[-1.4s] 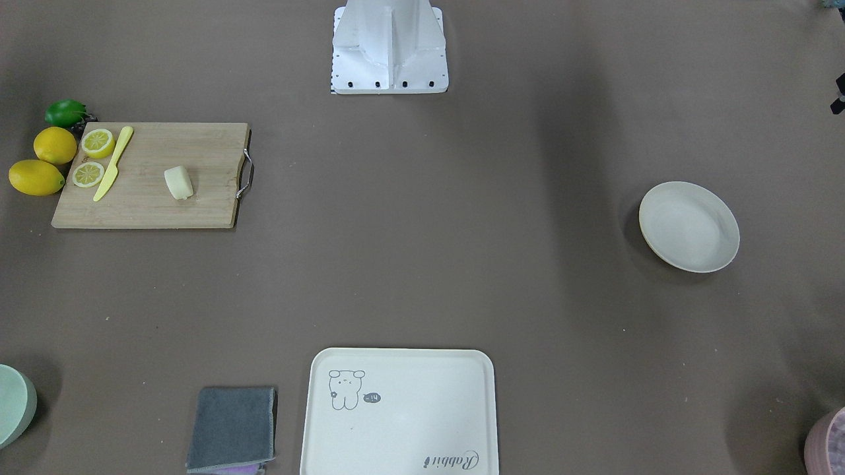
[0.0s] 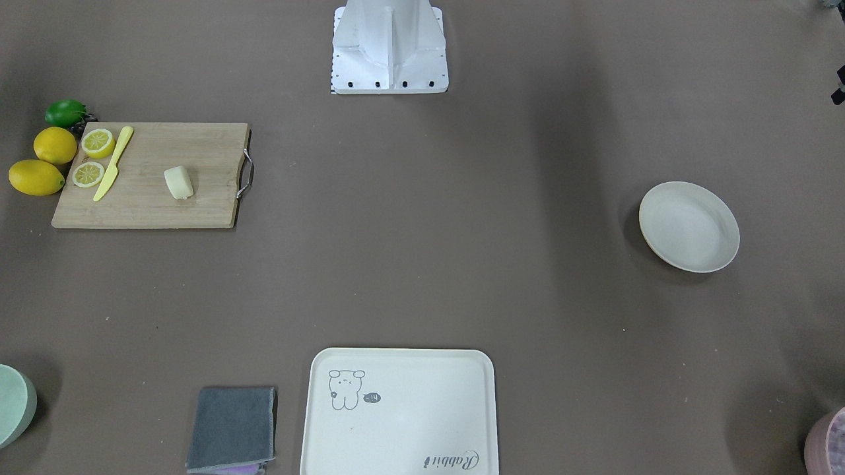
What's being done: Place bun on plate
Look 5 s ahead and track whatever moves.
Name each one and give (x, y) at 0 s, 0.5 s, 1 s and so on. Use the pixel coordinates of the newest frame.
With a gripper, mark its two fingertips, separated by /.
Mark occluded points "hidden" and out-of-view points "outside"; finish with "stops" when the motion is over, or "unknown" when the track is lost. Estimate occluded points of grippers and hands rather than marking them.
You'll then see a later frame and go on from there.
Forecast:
round white plate: (689, 227) (689, 227) (689, 227) (689, 227) (689, 227) (689, 227) (680, 227) (672, 227) (663, 227) (578, 218) (467, 212)
robot's left gripper: outside/(836, 102) outside/(839, 108) outside/(836, 121) (832, 156)/(787, 152) (772, 195)/(733, 193) (753, 218)/(717, 217) (745, 227)/(714, 227) (734, 229)/(719, 229) (713, 223)/(712, 223) (623, 211)/(622, 211) (489, 203)/(488, 203)
robot's right gripper: outside outside outside outside outside outside outside outside outside outside (88, 170)/(42, 191)

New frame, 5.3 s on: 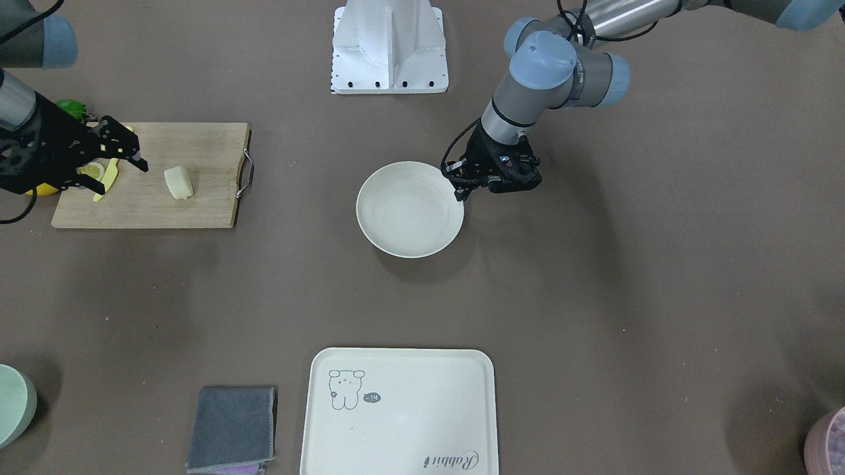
round white plate: (411, 208) (402, 213) (395, 216) stops
small pale bun: (178, 182) (178, 182) (178, 182) (181, 184) (183, 185) (212, 186) (302, 185) (339, 193) (372, 201) (391, 206) (393, 208)
robot's left gripper: (462, 198)/(460, 198) (446, 201)/(445, 201) (450, 200)/(435, 201) (458, 197)/(428, 200) (459, 197)/(428, 200) (460, 196)/(429, 200) (494, 191)/(463, 193) (558, 177)/(525, 173) (565, 175)/(529, 171) (564, 176)/(528, 173) (572, 181)/(536, 178)
robot's right gripper: (139, 169)/(98, 190) (189, 171)/(149, 191) (191, 175)/(153, 193) (197, 177)/(162, 192) (182, 188)/(173, 192) (200, 190)/(195, 192) (302, 189)/(297, 191) (379, 206)/(374, 207) (395, 213)/(385, 214) (400, 213)/(380, 216) (413, 208)/(368, 214)

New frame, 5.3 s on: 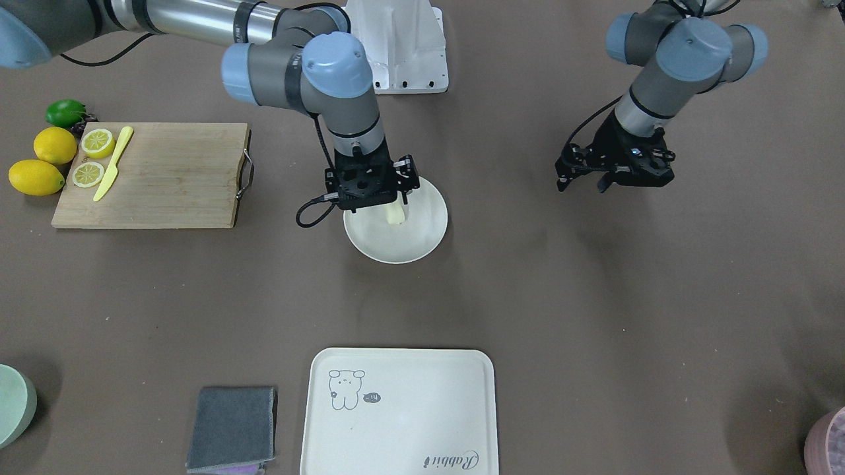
robot's left gripper: (600, 189)/(562, 188) (737, 185)/(695, 176) outside/(819, 142) outside stops
robot's right gripper: (403, 207)/(355, 215) (248, 214)/(195, 228) (20, 207)/outside outside outside outside outside outside stops

